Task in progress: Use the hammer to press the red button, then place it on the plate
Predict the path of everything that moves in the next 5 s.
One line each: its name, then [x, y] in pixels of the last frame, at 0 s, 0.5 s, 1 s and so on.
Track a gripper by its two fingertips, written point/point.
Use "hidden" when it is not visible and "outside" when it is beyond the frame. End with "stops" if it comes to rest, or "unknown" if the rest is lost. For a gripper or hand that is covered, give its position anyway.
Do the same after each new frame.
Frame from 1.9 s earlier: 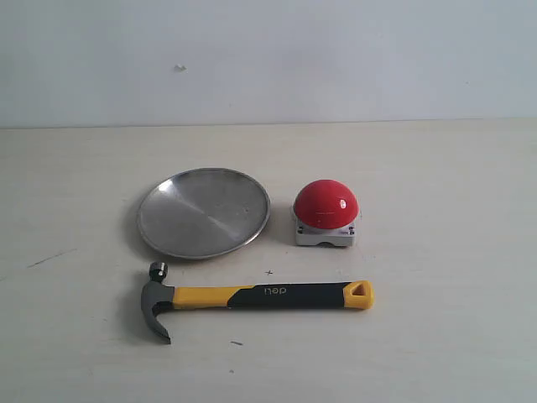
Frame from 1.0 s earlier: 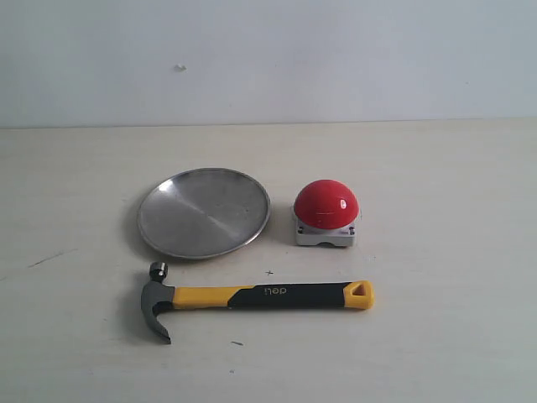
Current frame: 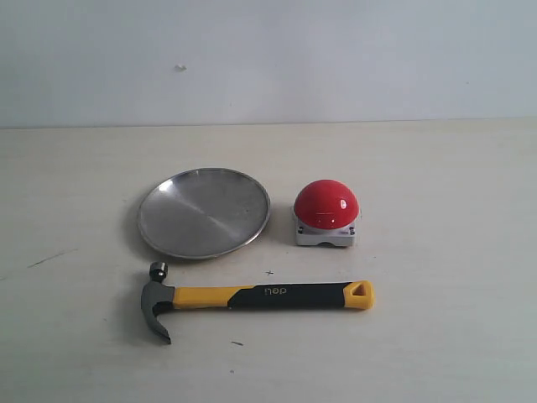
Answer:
robot's right gripper: outside [458, 243]/[458, 243] [425, 230]/[425, 229] [426, 169]/[426, 169] [425, 207]/[425, 206] [343, 255]/[346, 245] [298, 259]/[306, 230] [242, 289]/[251, 249] [243, 316]/[245, 275] [216, 315]/[219, 274] [213, 319]/[217, 279]

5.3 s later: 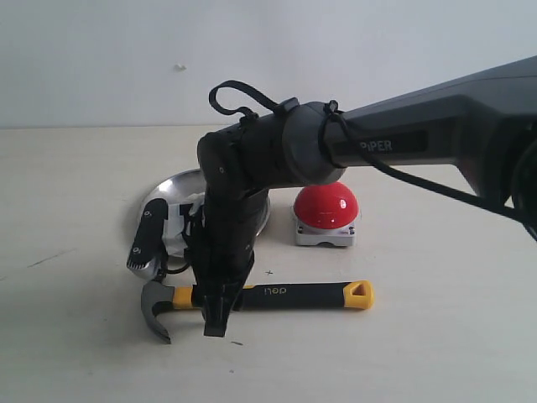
robot's right gripper: [212, 318]/[215, 278] [210, 317]/[215, 278] [214, 315]/[222, 276] [216, 313]/[223, 274] [213, 315]/[219, 276] [224, 327]/[232, 288] [228, 331]/[235, 293] [214, 326]/[220, 289] [204, 332]/[212, 295] [200, 327]/[207, 288] [199, 316]/[203, 294]

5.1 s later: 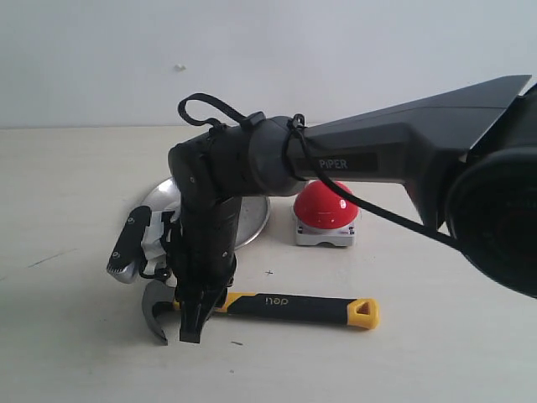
yellow and black claw hammer: [256, 307] [257, 298] [261, 290] [276, 286] [290, 282] [268, 264] [272, 261] [270, 260] [263, 252] stops
robot's left gripper: outside outside outside outside outside outside outside [168, 235]/[168, 235] [185, 269]/[206, 280] [233, 273]/[256, 288] [243, 272]/[266, 283]
robot's right gripper: [199, 316]/[203, 294] [187, 310]/[193, 288] [194, 274]/[208, 255] [245, 247]/[265, 232] [235, 213]/[261, 207] [229, 191]/[254, 190] [229, 186]/[254, 184] [251, 179]/[276, 182] [245, 170]/[269, 176] stops

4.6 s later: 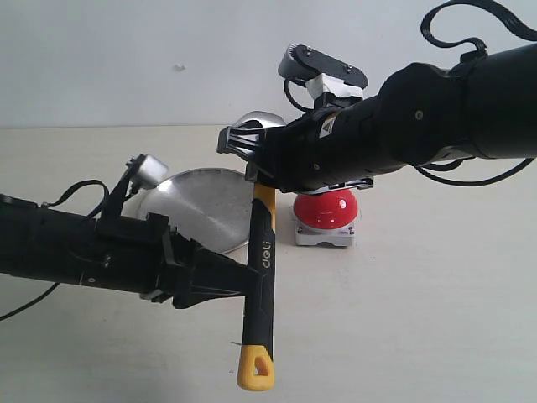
yellow and black claw hammer: [261, 249] [261, 249] [259, 245] [252, 228] [249, 221] [253, 228] [260, 233] [269, 239] [277, 242] [270, 207] [242, 166]
robot's left gripper: [235, 272]/[258, 285] [246, 272]/[268, 282] [267, 280]/[290, 292] [268, 282]/[291, 292] [267, 284]/[278, 287] [264, 289]/[275, 293] [264, 289]/[275, 294] [265, 288]/[276, 293] [262, 294]/[272, 300] [254, 252]/[266, 257] [235, 201]/[250, 205]
robot's right gripper: [245, 173]/[269, 178] [245, 174]/[269, 179] [245, 170]/[268, 176] [243, 154]/[266, 161] [243, 150]/[266, 158] [229, 155]/[277, 171] [234, 181]/[283, 194] [256, 180]/[309, 188] [283, 141]/[338, 148] [440, 133]/[491, 140] [527, 248]/outside

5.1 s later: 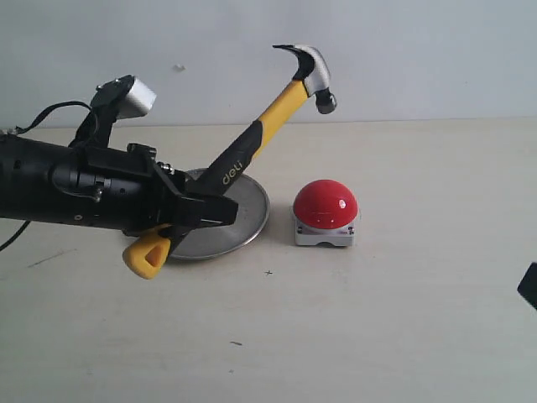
yellow and black claw hammer: [237, 158] [232, 144] [212, 145] [225, 117] [224, 114] [200, 148] [174, 175] [248, 191] [289, 234] [291, 243] [295, 182]
robot's left gripper: [226, 205]/[241, 210] [221, 194]/[237, 198] [204, 188]/[223, 192] [216, 190]/[234, 197] [197, 156]/[215, 167] [176, 189]/[198, 196] [236, 237]/[260, 244] [232, 227]/[259, 234] [277, 271]/[302, 277] [279, 280]/[304, 286] [273, 136]/[303, 142]
robot's right gripper: [516, 270]/[535, 266] [515, 264]/[516, 264] [507, 285]/[507, 284] stops

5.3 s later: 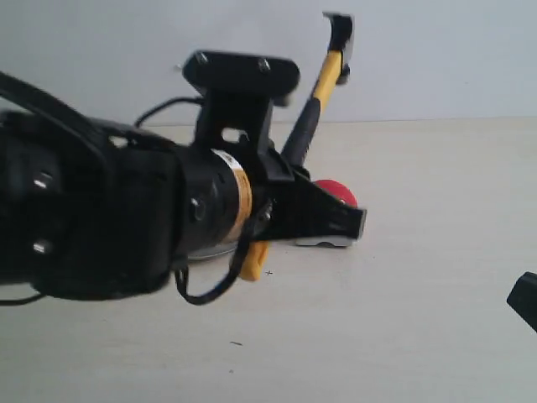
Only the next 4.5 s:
yellow and black claw hammer: [298, 145] [321, 224] [237, 76] [209, 121] [180, 166] [178, 183] [183, 192] [187, 198] [191, 199] [195, 200]
robot's left gripper: [283, 196]/[310, 203] [307, 257]/[331, 265] [238, 121]/[260, 115] [204, 186]/[216, 175] [197, 208]/[207, 194] [197, 208]/[207, 194] [197, 225]/[207, 212] [200, 225]/[210, 212] [198, 225]/[208, 211] [203, 232]/[215, 220]

